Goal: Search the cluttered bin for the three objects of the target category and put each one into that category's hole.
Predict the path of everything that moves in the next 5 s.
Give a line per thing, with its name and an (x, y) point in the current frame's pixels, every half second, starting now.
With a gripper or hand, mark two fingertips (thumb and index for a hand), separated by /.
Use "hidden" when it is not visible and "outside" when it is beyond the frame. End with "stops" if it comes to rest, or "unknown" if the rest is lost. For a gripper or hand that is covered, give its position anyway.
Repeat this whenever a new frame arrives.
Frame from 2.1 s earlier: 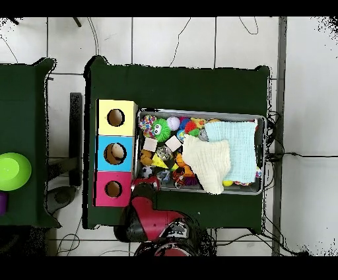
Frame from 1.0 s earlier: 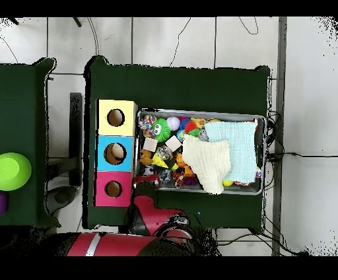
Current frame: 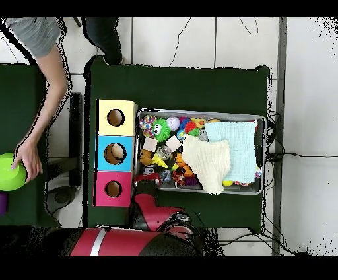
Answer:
tan plush toy: (146, 157) (146, 157) (146, 157) (146, 155) (146, 154) (145, 154) (145, 154) (144, 153) (142, 150) (140, 147) (140, 144)
green bowl: (9, 171) (9, 161) (13, 161) (15, 162) (15, 160) hidden hidden hidden hidden hidden hidden
human hand: (13, 169)/(26, 181) (3, 153)/(7, 159) outside outside (14, 161)/(19, 174) outside outside outside outside outside outside
gripper: (146, 165)/(155, 163) (146, 164)/(156, 162) (146, 164)/(156, 162) (147, 162)/(151, 162) (148, 161)/(148, 161) (147, 160)/(147, 160) (146, 161)/(146, 161) (146, 159)/(146, 159) (143, 157)/(143, 157) (141, 153)/(141, 153) (140, 150)/(140, 150)

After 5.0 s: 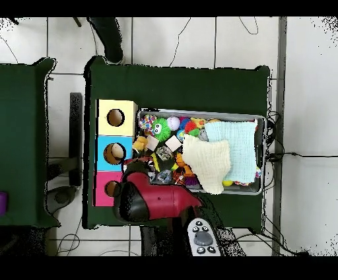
tan plush toy: (140, 144) (147, 145) (149, 152) (133, 159) (119, 164) (118, 173) (127, 183) (129, 186) (128, 189) (123, 193) (118, 196)
human hand: outside outside outside outside (0, 178)/(3, 184) (0, 194)/(5, 200) outside outside outside outside outside
gripper: (140, 150)/(140, 150) (150, 149)/(150, 149) (150, 155)/(150, 155) (133, 162)/(133, 162) (118, 167)/(118, 167) (118, 177)/(118, 177) (129, 189)/(129, 189) (129, 197)/(129, 197) (123, 199)/(123, 199) (119, 198)/(119, 198) (120, 200)/(120, 200)

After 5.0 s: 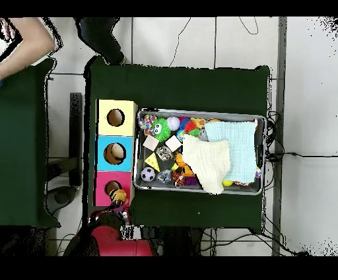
tan plush toy: (118, 196) (117, 194) (112, 192) (110, 190) (112, 189) stops
gripper: (120, 200)/(120, 200) (118, 199)/(118, 199) (111, 198)/(111, 198) (109, 194)/(109, 194) (113, 193)/(113, 193) (113, 194)/(113, 194) (113, 194)/(113, 194) (108, 195)/(120, 192) (109, 194)/(121, 192) (120, 186)/(133, 185) (144, 183)/(156, 183)

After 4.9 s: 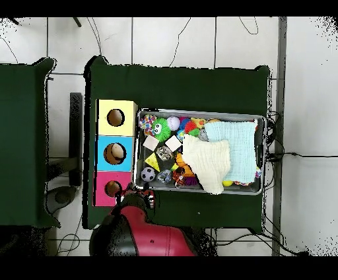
gripper: (138, 183)/(150, 183) (156, 184)/(168, 183) (160, 185)/(171, 183) (165, 188)/(175, 185) (167, 190)/(177, 187) (165, 182)/(176, 179) (167, 182)/(177, 179) (176, 183)/(186, 180) (178, 183)/(188, 180) (169, 184)/(179, 180) (165, 183)/(174, 179)

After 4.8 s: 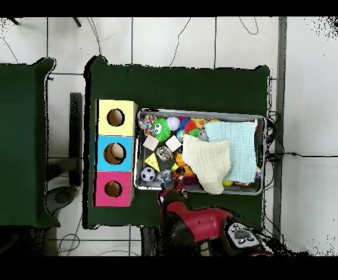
gripper: (165, 183)/(175, 179) (166, 182)/(176, 179) (171, 183)/(180, 179) (176, 182)/(185, 178) (178, 179)/(186, 176) (179, 178)/(183, 176) (181, 176)/(181, 176) (184, 175)/(184, 175) (186, 170)/(186, 170) (179, 160)/(179, 160) (169, 165)/(169, 165)

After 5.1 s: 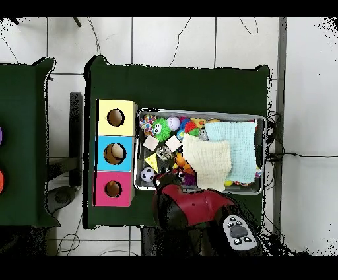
striped tiger plush toy: (178, 176) (178, 176) (180, 176) (180, 177) (179, 178) (178, 177) (178, 177) (178, 176) (178, 176) (177, 175) (174, 167)
gripper: (166, 167)/(172, 165) (171, 171)/(181, 168) (177, 178)/(187, 174) (175, 183)/(185, 180) (173, 182)/(182, 179) (175, 180)/(184, 177) (180, 179)/(183, 178) (181, 179)/(182, 178) (181, 180)/(182, 179) (178, 178)/(180, 177) (174, 165)/(176, 165)

